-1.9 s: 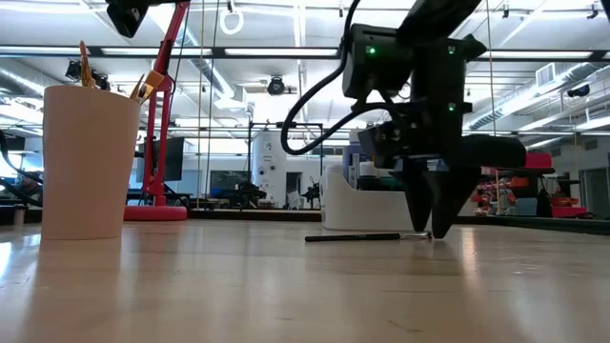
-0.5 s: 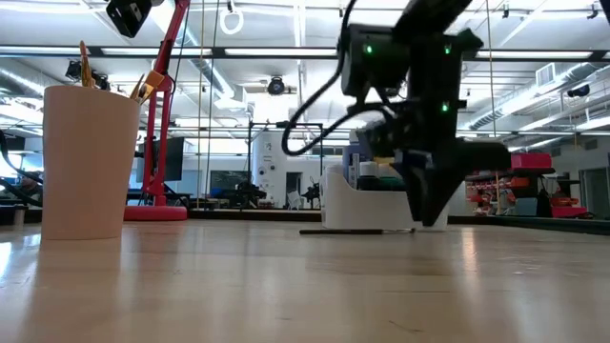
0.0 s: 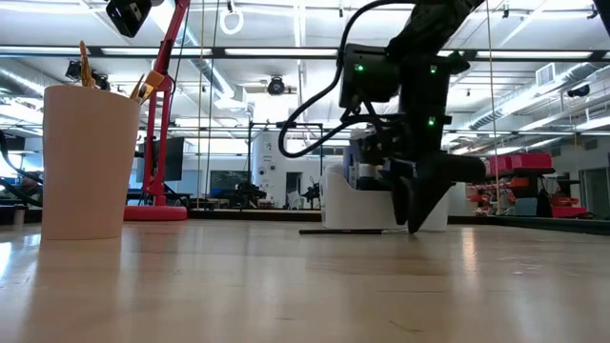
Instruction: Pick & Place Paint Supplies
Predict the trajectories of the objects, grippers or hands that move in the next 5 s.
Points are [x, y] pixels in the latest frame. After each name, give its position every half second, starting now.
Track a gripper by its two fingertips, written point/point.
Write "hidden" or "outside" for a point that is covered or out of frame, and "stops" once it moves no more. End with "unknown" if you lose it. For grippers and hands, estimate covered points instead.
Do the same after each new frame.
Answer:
black-handled paintbrush: [357, 232] [362, 232] [357, 190] [350, 127] hidden hidden hidden hidden [197, 18] [151, 7] [133, 33]
robot's left gripper: outside outside outside outside outside [232, 2]/outside [233, 14]/outside [238, 11]/outside [234, 14]/[234, 8] outside outside
robot's right gripper: [413, 233]/[402, 226] [424, 236]/[418, 234] [424, 226]/[423, 225] [394, 138]/[394, 138] [315, 25]/[315, 25] outside outside outside outside [277, 12]/[277, 6] [279, 34]/[280, 29]

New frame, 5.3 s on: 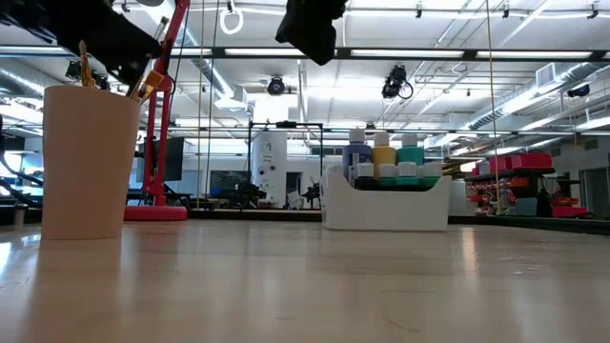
robot's left gripper: [162, 50]/[157, 44] [169, 20]/[163, 14] outside outside [159, 31]/[156, 28] [169, 60]/[166, 57] [174, 78]/[172, 74] stops
robot's right gripper: [278, 38]/[279, 34] [273, 38]/[275, 34] outside outside outside [493, 2]/[487, 7] [493, 40]/[488, 44] [493, 51]/[487, 55] stops

